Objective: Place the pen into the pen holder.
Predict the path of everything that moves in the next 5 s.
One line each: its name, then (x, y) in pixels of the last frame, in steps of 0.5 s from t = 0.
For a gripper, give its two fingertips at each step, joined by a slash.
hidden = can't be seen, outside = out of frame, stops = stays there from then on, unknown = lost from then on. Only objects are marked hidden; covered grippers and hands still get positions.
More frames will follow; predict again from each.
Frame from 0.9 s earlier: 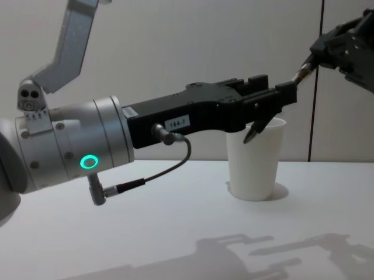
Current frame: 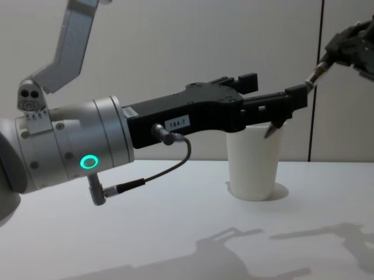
black ballpoint pen: (304, 89) (317, 71) (299, 50) (289, 50) (276, 66) (260, 98) (259, 142) (263, 148) stops
left gripper: (304, 96)/(254, 82) (304, 96)/(254, 82) (304, 96)/(254, 82) (304, 96)/(254, 82) (304, 96)/(254, 82) (304, 96)/(254, 82) (304, 96)/(254, 82) (304, 96)/(254, 82) (304, 96)/(254, 82) (286, 103)/(237, 88) (256, 114)/(207, 99)
right gripper: (332, 52)/(328, 47) (341, 40)/(337, 35) (320, 20)/(317, 16) (302, 20)/(303, 16) (282, 41)/(284, 38) (263, 67)/(268, 64) (252, 70)/(272, 72) (244, 69)/(274, 72) (261, 52)/(295, 57) (280, 61)/(318, 64) (296, 89)/(341, 88)

